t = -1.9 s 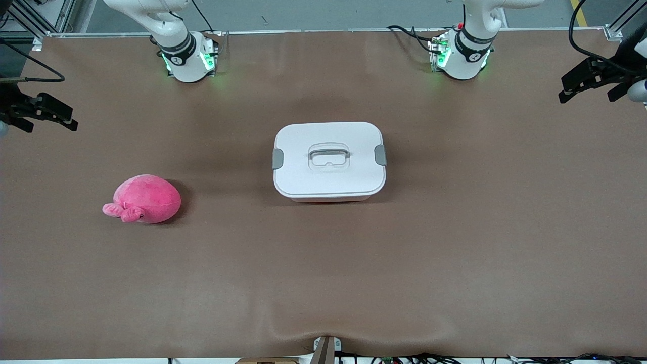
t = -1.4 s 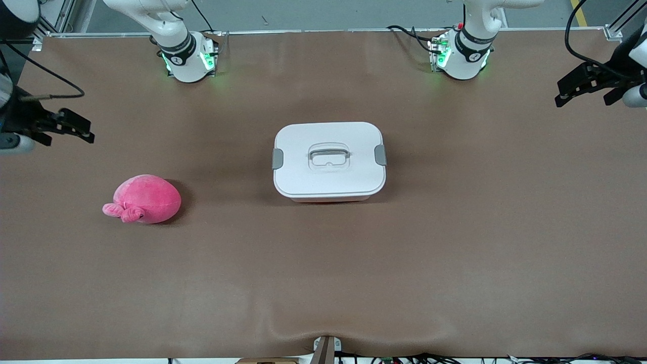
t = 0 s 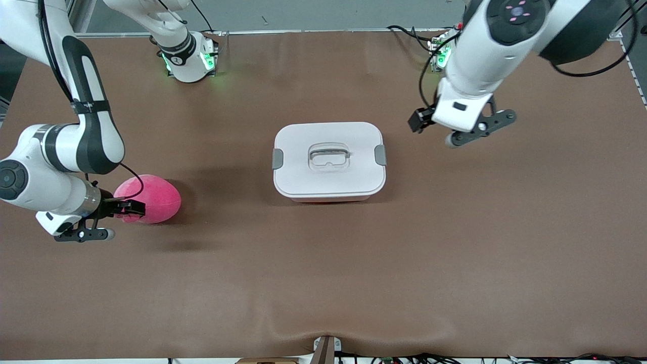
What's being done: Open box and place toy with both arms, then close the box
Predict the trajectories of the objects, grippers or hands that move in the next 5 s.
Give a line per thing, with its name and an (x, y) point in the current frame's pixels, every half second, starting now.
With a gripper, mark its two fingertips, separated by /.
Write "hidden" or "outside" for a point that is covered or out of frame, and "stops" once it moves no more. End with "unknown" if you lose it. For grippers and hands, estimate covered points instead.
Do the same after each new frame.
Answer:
pink plush toy: (145, 199) (146, 199) (147, 201) (139, 193) (140, 183) (147, 178) (152, 179) (166, 172) (177, 173) (185, 180) (190, 178)
robot's left gripper: (418, 130)/(453, 115) (367, 143)/(395, 125) (341, 152)/(361, 128) (334, 155)/(345, 129) (332, 159)/(336, 132) (328, 159)/(329, 133) (329, 160)/(328, 136) (328, 160)/(328, 138) (328, 160)/(328, 139) (327, 157)/(326, 145) (326, 154)/(326, 152)
robot's right gripper: (112, 213)/(142, 212) (127, 214)/(135, 213) (130, 211)/(132, 211) (112, 201)/(114, 200) (115, 190)/(116, 189) (121, 175)/(123, 174) (124, 176)/(126, 174) (142, 164)/(143, 163) (163, 166)/(164, 164) (181, 162)/(182, 160) (182, 162)/(182, 160)

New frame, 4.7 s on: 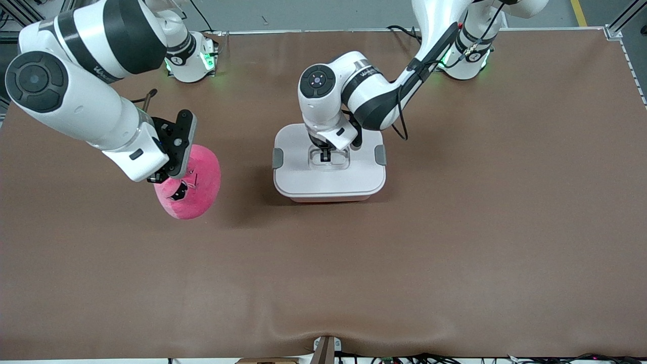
pink plush toy: (188, 182) (191, 176) (198, 174) (214, 169) (249, 160) (275, 159) (286, 154) (294, 154) (327, 165) (337, 168) (337, 168)
white box lid with handle: (329, 160) (329, 159) (329, 155) (344, 148) (386, 154) (432, 164) (473, 167) (491, 162) (493, 158) (492, 154) (481, 150)
robot's left gripper: (326, 154)/(326, 149) (326, 154)/(326, 152) (326, 152)/(326, 150) (339, 142)/(339, 140) (384, 150)/(384, 147) (434, 162)/(434, 159) (482, 165)/(483, 162) (495, 158)/(496, 156) (501, 156)/(502, 153) (501, 150)/(502, 147) (491, 147)/(491, 144)
robot's right gripper: (181, 164)/(182, 162) (182, 160)/(182, 158) (186, 155)/(186, 153) (204, 143)/(203, 141) (245, 131)/(244, 129) (280, 134)/(279, 132) (290, 127)/(289, 126) (295, 128)/(294, 127) (299, 137)/(288, 118) (270, 146)/(264, 114) (202, 166)/(217, 133)

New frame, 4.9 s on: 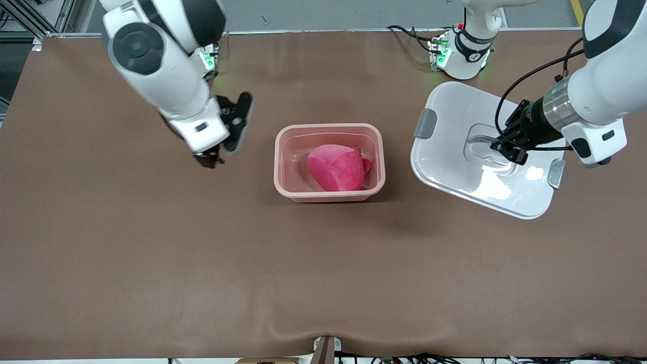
white box lid with handle: (486, 151) (460, 146) (418, 148) (390, 154) (369, 159) (355, 163) (346, 164) (340, 164) (336, 165) stops
robot's left gripper: (494, 148)/(495, 145) (468, 144)/(468, 141) (423, 146)/(423, 143) (392, 153)/(392, 151) (368, 157)/(368, 154) (353, 161)/(353, 158) (345, 162)/(344, 160) (337, 161)/(337, 159) (332, 158)/(332, 156) stops
robot's right gripper: (221, 160)/(232, 127) (122, 168)/(149, 138) (81, 153)/(119, 137) (33, 149)/(74, 146) (25, 147)/(65, 150) (25, 147)/(65, 149) (26, 147)/(66, 149) (27, 147)/(67, 149) (33, 148)/(72, 149) stops

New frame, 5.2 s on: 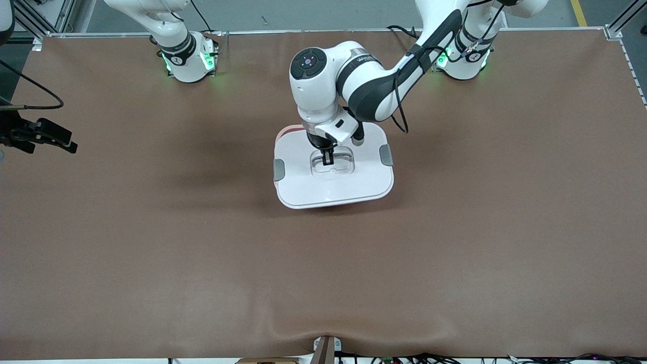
robot's left gripper: (329, 161)/(329, 159) (325, 154)/(325, 152) (325, 152)/(325, 150) (325, 152)/(325, 150) (325, 154)/(325, 152) (326, 155)/(326, 153) (327, 161)/(327, 145) (352, 165)/(355, 135) (403, 172)/(414, 140) (459, 183)/(481, 154) (511, 180)/(541, 156)

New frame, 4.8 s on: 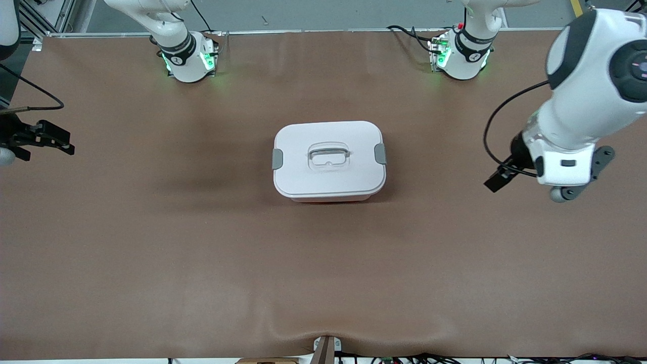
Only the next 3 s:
robot's left gripper: (489, 185)/(515, 159) (540, 173)/(575, 154) (578, 136)/(623, 124) (586, 110)/(632, 104) (578, 103)/(623, 98) (565, 104)/(610, 100) (555, 104)/(600, 101)

